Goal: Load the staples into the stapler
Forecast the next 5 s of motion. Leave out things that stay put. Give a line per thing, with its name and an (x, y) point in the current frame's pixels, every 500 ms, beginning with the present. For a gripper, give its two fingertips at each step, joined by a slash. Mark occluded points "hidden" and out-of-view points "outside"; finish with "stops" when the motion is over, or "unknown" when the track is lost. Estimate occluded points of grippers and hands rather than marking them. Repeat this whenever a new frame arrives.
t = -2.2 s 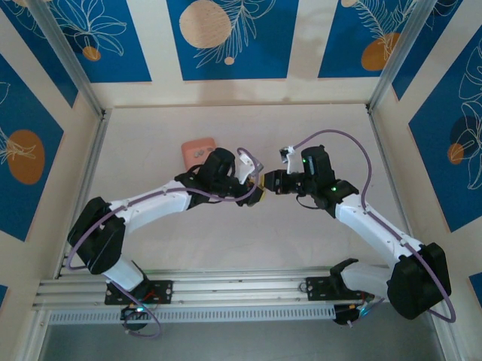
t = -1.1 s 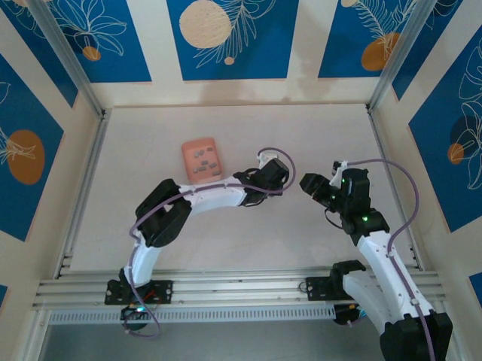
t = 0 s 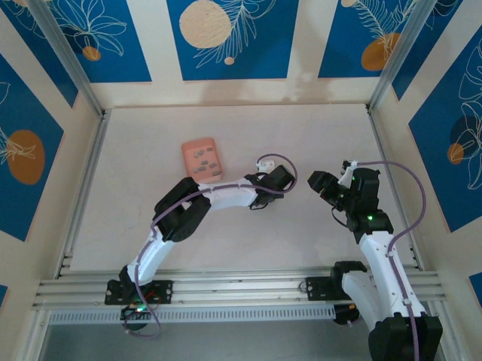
pink tray of staples: (202, 161) (202, 161) (202, 161) (202, 161) (203, 163) (208, 177) (214, 191) stops
silver staple strip: (205, 162) (205, 162) hidden hidden hidden hidden hidden (218, 194) hidden hidden hidden
robot's left gripper: (267, 187)/(273, 186) (263, 184)/(276, 183) (233, 163)/(252, 161) (211, 165)/(228, 167) (216, 179)/(231, 182) (221, 194)/(237, 197) (229, 210)/(245, 212) (200, 194)/(213, 191) (191, 201)/(200, 195) (196, 204)/(201, 199) (194, 206)/(200, 202)
robot's right gripper: (310, 176)/(319, 182) (310, 176)/(318, 182) (302, 179)/(310, 186) (291, 186)/(300, 192) (288, 188)/(298, 194) (283, 190)/(293, 195) (278, 190)/(289, 195) (247, 183)/(258, 184) (218, 188)/(225, 180) (216, 191)/(215, 180) (216, 199)/(214, 190)

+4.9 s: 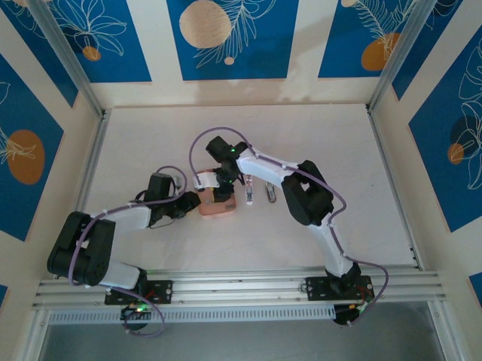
silver staple strip: hidden hidden hidden hidden (217, 193) (217, 193) hidden hidden hidden hidden (218, 183)
robot's left gripper: (194, 206)/(200, 202) (194, 206)/(199, 202) (194, 207)/(199, 203) (192, 206)/(198, 202) (187, 199)/(193, 195) (186, 200)/(192, 197) (187, 205)/(194, 201) (187, 204)/(194, 200) (187, 204)/(194, 201) (186, 203)/(193, 199) (188, 198)/(195, 195)
robot's right gripper: (216, 199)/(213, 190) (219, 197)/(216, 189) (220, 196)/(218, 189) (219, 195)/(218, 190) (215, 186)/(214, 181) (215, 190)/(213, 182) (217, 195)/(215, 186) (218, 196)/(216, 188) (218, 195)/(217, 191) (216, 191)/(215, 189) (220, 183)/(221, 181)

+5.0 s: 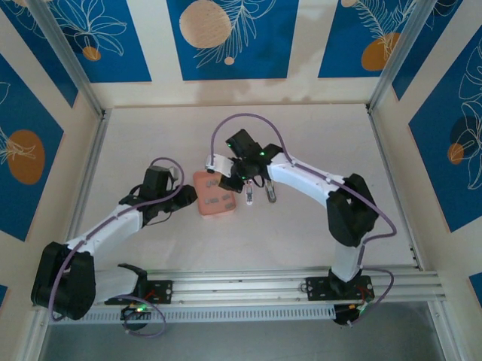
silver staple strip: (218, 183) hidden hidden hidden (270, 226) (270, 226) (270, 226) (270, 226) (270, 226) (270, 226) hidden
robot's left gripper: (188, 198)/(195, 195) (205, 197)/(214, 197) (206, 195)/(215, 195) (207, 194)/(215, 194) (207, 194)/(215, 194) (207, 195)/(215, 195) (206, 195)/(214, 194) stops
robot's right gripper: (221, 184)/(221, 182) (256, 208)/(258, 207) (267, 221)/(270, 221) (265, 224)/(272, 224) (268, 224)/(273, 224) (267, 224)/(273, 224) (266, 222)/(273, 222) (267, 222)/(273, 222) (268, 223)/(273, 222) (268, 222)/(272, 222) (265, 209)/(268, 209)

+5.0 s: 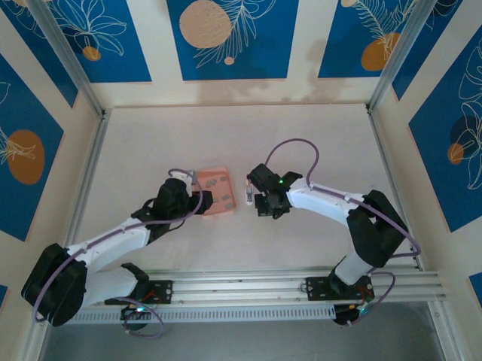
robot's left gripper: (203, 195)/(211, 195) (202, 192)/(210, 193) (217, 186)/(224, 195) (228, 185)/(232, 202) (242, 191)/(243, 207) (246, 189)/(247, 202) (246, 192)/(247, 200) (246, 194)/(246, 199) (247, 200)/(247, 204) (254, 218)/(253, 220) (257, 226)/(257, 228)
robot's right gripper: (265, 210)/(268, 209) (250, 196)/(253, 195) (247, 187)/(249, 186) (248, 191)/(249, 190) (245, 193)/(246, 192) (244, 195)/(244, 194) (244, 193)/(244, 192) (245, 194)/(246, 193) (261, 186)/(264, 184) (293, 183)/(301, 188) (304, 189)/(312, 195)

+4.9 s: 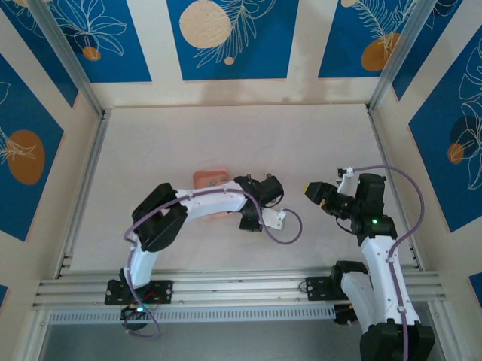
silver staple strip: hidden hidden hidden hidden (262, 225) (262, 225) (263, 225) (264, 221) (261, 214) (256, 207) (250, 199)
robot's left gripper: (256, 225)/(256, 227) (263, 225)/(262, 230) (268, 217)/(268, 227) (241, 194)/(252, 209) (205, 186)/(224, 196) (203, 188)/(222, 196) (202, 189)/(222, 196) (201, 190)/(220, 197) (192, 190)/(211, 191) (189, 190)/(208, 190) (189, 189)/(208, 189)
robot's right gripper: (304, 188)/(312, 194) (304, 191)/(312, 197) (302, 194)/(310, 201) (275, 207)/(287, 213) (259, 219)/(270, 220) (261, 224)/(269, 224) (261, 223)/(267, 223) (263, 222)/(266, 222) (259, 195)/(262, 195) (249, 186)/(252, 187) (248, 191)/(251, 191)

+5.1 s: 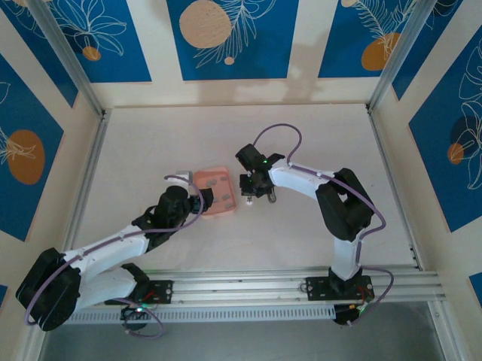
robot's left gripper: (189, 189)/(208, 189) (189, 189)/(207, 189) (189, 189)/(207, 189) (189, 189)/(208, 189) (190, 190)/(208, 190) (191, 191)/(209, 191) (191, 190)/(209, 190) (188, 191)/(205, 189) (184, 200)/(196, 193) (188, 206)/(197, 199) (187, 208)/(196, 200)
robot's right gripper: (248, 191)/(251, 191) (248, 193)/(251, 193) (249, 193)/(252, 192) (249, 190)/(252, 190) (250, 191)/(253, 191) (250, 193)/(253, 193) (248, 192)/(255, 192) (243, 184)/(251, 183) (224, 186)/(229, 178) (212, 198)/(211, 189) (212, 200)/(210, 191)

